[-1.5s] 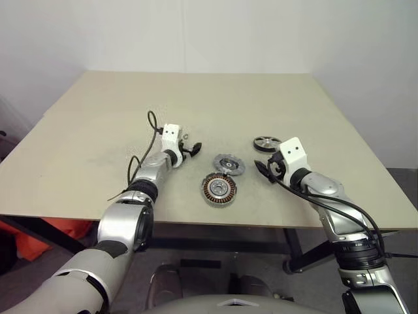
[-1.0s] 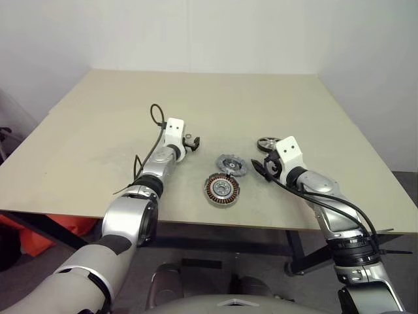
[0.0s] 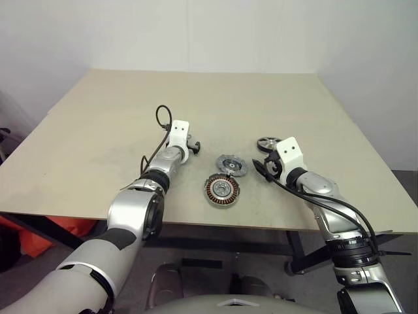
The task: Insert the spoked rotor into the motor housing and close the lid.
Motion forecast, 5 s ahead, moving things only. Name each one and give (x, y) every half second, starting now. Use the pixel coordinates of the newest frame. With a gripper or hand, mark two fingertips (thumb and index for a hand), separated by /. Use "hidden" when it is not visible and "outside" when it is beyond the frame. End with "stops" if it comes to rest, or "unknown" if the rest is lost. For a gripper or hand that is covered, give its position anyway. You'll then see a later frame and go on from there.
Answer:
left gripper: (178, 137)/(199, 142) (176, 136)/(194, 146) (175, 136)/(189, 149) (187, 140)/(200, 155) (183, 134)/(203, 144) (173, 134)/(195, 141) (165, 133)/(187, 137) (145, 135)/(167, 138) (149, 136)/(169, 141) (160, 136)/(177, 145) (172, 136)/(185, 149)
right gripper: (252, 159)/(276, 148) (249, 163)/(270, 151) (245, 168)/(264, 153) (241, 171)/(258, 154) (239, 172)/(256, 154) (242, 170)/(260, 153) (232, 149)/(254, 137) (199, 148)/(219, 137) (202, 155)/(221, 143) (224, 167)/(242, 153) (246, 179)/(263, 162)
human hand: outside outside outside outside outside outside outside (370, 79)/(355, 88) (288, 86)/(276, 96) (233, 114)/(226, 122) (178, 141)/(176, 147)

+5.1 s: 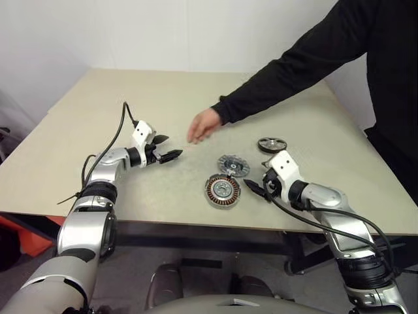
small metal washer: hidden hidden (177, 157) (175, 157) (173, 157) (168, 159) (168, 158) (167, 159) (166, 159) stops
motor housing with copper coils: (223, 190) (223, 191) (224, 192) (222, 191) (220, 190) (215, 189) (215, 189) (214, 189) (214, 182) (216, 167) (212, 161)
grey round motor lid: (233, 166) (234, 166) (234, 167) (232, 167) (230, 165) (225, 164) (225, 164) (224, 164) (225, 159) (231, 149) (229, 144)
spoked rotor: (272, 145) (273, 146) (274, 146) (271, 145) (269, 144) (262, 143) (262, 143) (261, 143) (259, 142) (258, 141) hidden
left gripper: (169, 137)/(183, 151) (170, 141)/(184, 155) (171, 144)/(185, 158) (169, 142)/(184, 156) (175, 142)/(191, 156) (175, 146)/(190, 160) (176, 149)/(192, 163) (176, 151)/(192, 165) (175, 150)/(191, 164) (173, 150)/(189, 163) (170, 149)/(187, 163)
right gripper: (243, 179)/(261, 163) (236, 182)/(251, 162) (229, 185)/(241, 161) (252, 202)/(246, 170) (242, 213)/(227, 185) (236, 211)/(219, 187) (233, 205)/(217, 183) (226, 201)/(214, 186) (223, 192)/(215, 181) (223, 176)/(216, 166) (216, 169)/(207, 154)

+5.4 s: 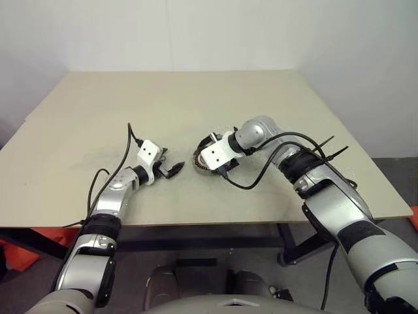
left gripper: (168, 149)/(185, 162) (164, 148)/(181, 161) (161, 153)/(176, 163) (160, 156)/(168, 161) (161, 158)/(163, 159) (162, 157)/(163, 158) (162, 153)/(164, 154) (161, 144)/(161, 145) (166, 150)/(170, 154) (159, 150)/(170, 156) (164, 152)/(168, 155)
right gripper: (208, 169)/(197, 148) (218, 159)/(215, 130) (228, 149)/(232, 119) (230, 143)/(235, 114) (229, 139)/(235, 110) (226, 137)/(234, 108) (219, 141)/(226, 112) (212, 145)/(221, 116) stops

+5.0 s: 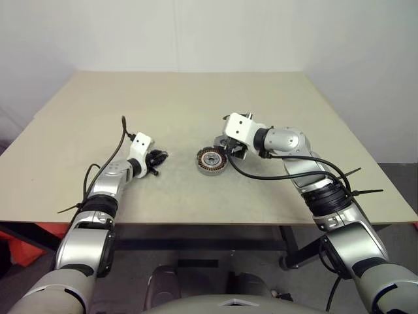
small metal washer: (165, 154) (173, 145) (190, 145) (212, 148) (217, 156) (219, 160) (219, 161) (217, 160) (218, 160) (216, 159) (213, 159)
left gripper: (164, 152)/(168, 155) (173, 144)/(175, 146) (190, 143)/(192, 145) (212, 147)/(214, 149) (217, 154)/(219, 156) (218, 156)/(221, 160) (217, 154)/(223, 162) (204, 138)/(211, 145) (188, 145)/(195, 151) (187, 148)/(194, 154) (186, 149)/(193, 156)
right gripper: (214, 146)/(223, 118) (217, 150)/(224, 121) (231, 177)/(244, 151) (239, 184)/(253, 158) (241, 182)/(255, 156) (242, 181)/(256, 156) (242, 181)/(257, 155) (238, 165)/(252, 145) (221, 164)/(229, 152) (216, 160)/(220, 154) (212, 156)/(217, 151)

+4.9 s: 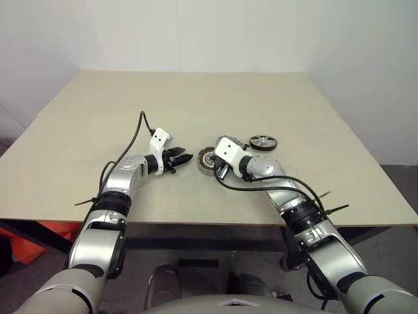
right gripper: (210, 158)/(215, 153) (218, 148)/(223, 143) (209, 157)/(214, 152) (212, 156)/(217, 151) (232, 151)/(235, 147) (255, 145)/(257, 142) (278, 139)/(278, 137) (270, 147)/(270, 140) (274, 141)/(273, 135) (273, 145)/(272, 140) (270, 147)/(270, 143)

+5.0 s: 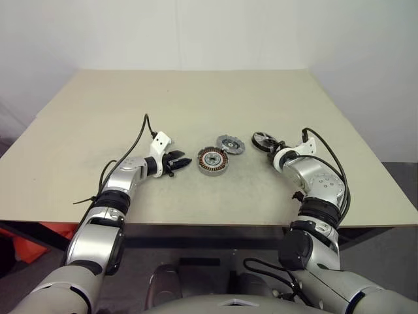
spoked rotor: (265, 142) (263, 140) (248, 129) (205, 151) (208, 153) (212, 154) (213, 156) (214, 156) (213, 157) stops
right gripper: (270, 147)/(270, 143) (268, 145)/(268, 141) (254, 136)/(254, 132) (213, 156)/(212, 151) (216, 157)/(214, 152) (219, 158)/(217, 154) (221, 160)/(219, 155) (221, 160)/(219, 156) (220, 159)/(220, 153) (216, 154)/(222, 147) (213, 150)/(224, 141)

